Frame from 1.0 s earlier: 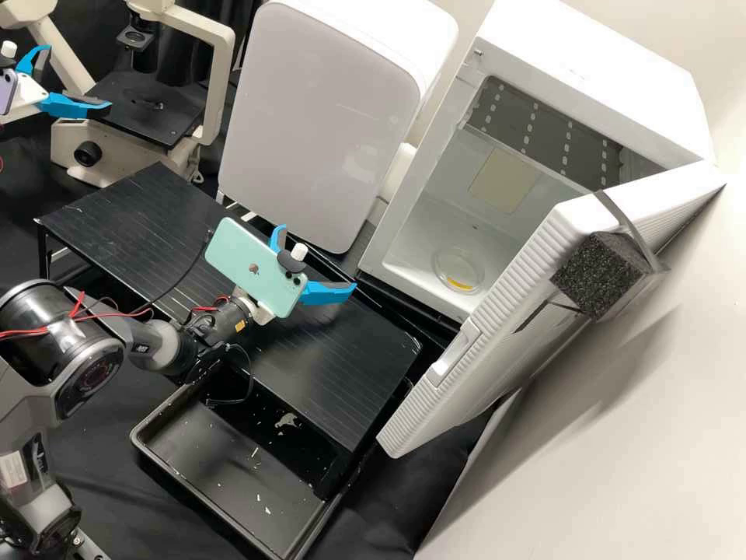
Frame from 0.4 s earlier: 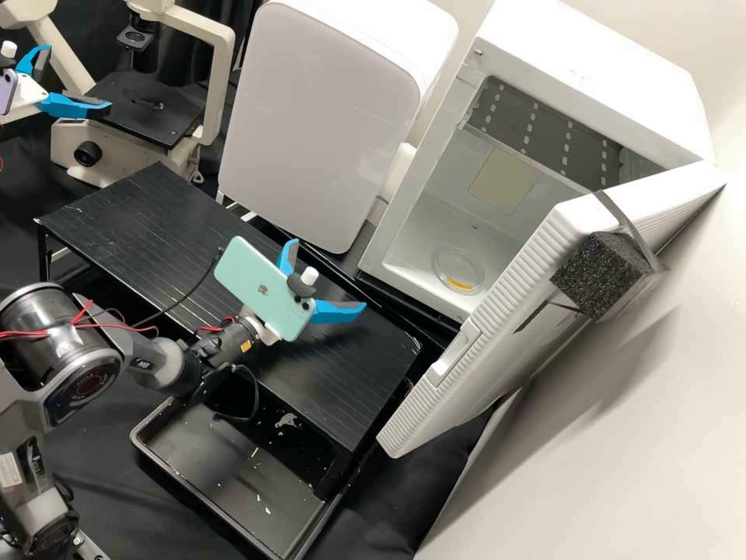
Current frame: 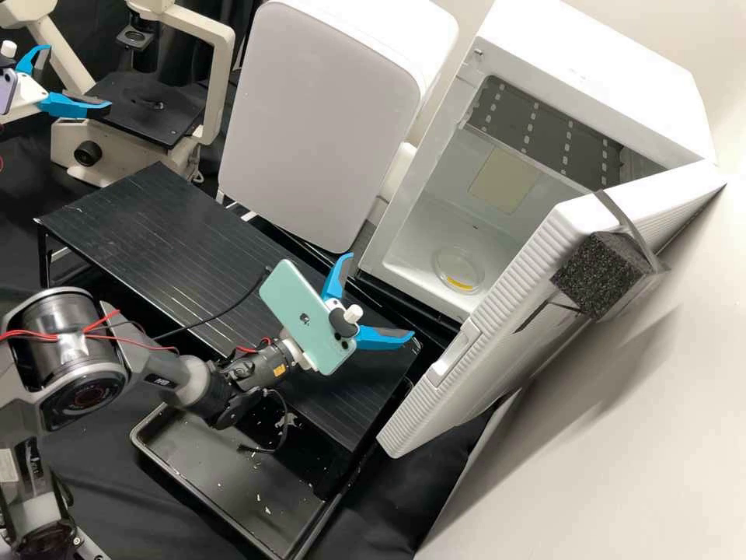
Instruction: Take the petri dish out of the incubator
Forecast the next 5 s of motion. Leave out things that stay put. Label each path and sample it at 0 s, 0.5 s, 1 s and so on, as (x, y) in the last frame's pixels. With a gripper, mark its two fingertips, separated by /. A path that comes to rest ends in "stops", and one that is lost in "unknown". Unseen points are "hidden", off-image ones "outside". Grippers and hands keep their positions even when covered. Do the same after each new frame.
clear petri dish: (458, 270) (458, 270) (458, 270) (458, 270) (458, 270) (458, 270) (458, 270) (458, 270) (458, 269) (444, 270) (399, 270)
robot's right gripper: (410, 335)/(350, 256) (458, 321)/(398, 244) (480, 319)/(421, 247) (490, 317)/(432, 248) (494, 308)/(433, 245) (483, 288)/(436, 243) (484, 288)/(437, 244) (483, 289)/(436, 245) (482, 288)/(435, 244) (468, 286)/(420, 242) (477, 315)/(430, 260)

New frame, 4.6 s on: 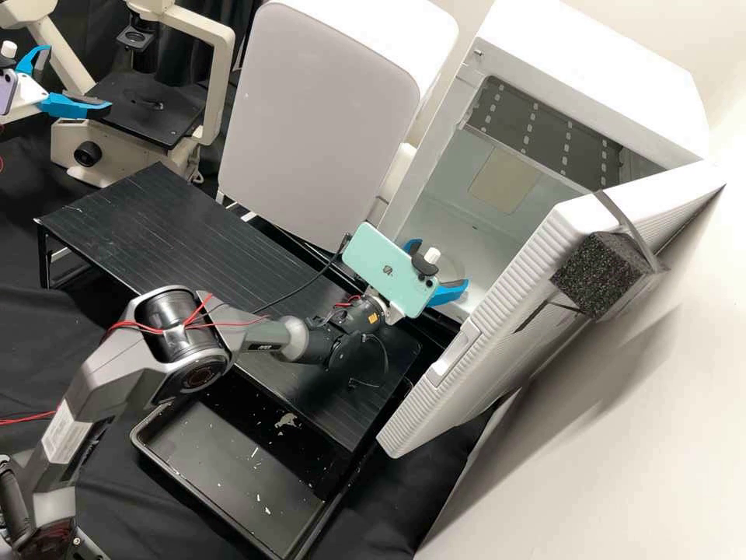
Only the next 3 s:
clear petri dish: (441, 271) (389, 270) (336, 269) (284, 268) (249, 281) stops
robot's right gripper: (469, 286)/(420, 241) (478, 319)/(431, 263) (422, 315)/(372, 259) (317, 283)/(253, 244) (285, 293)/(219, 261) (290, 299)/(200, 259) (291, 291)/(199, 240)

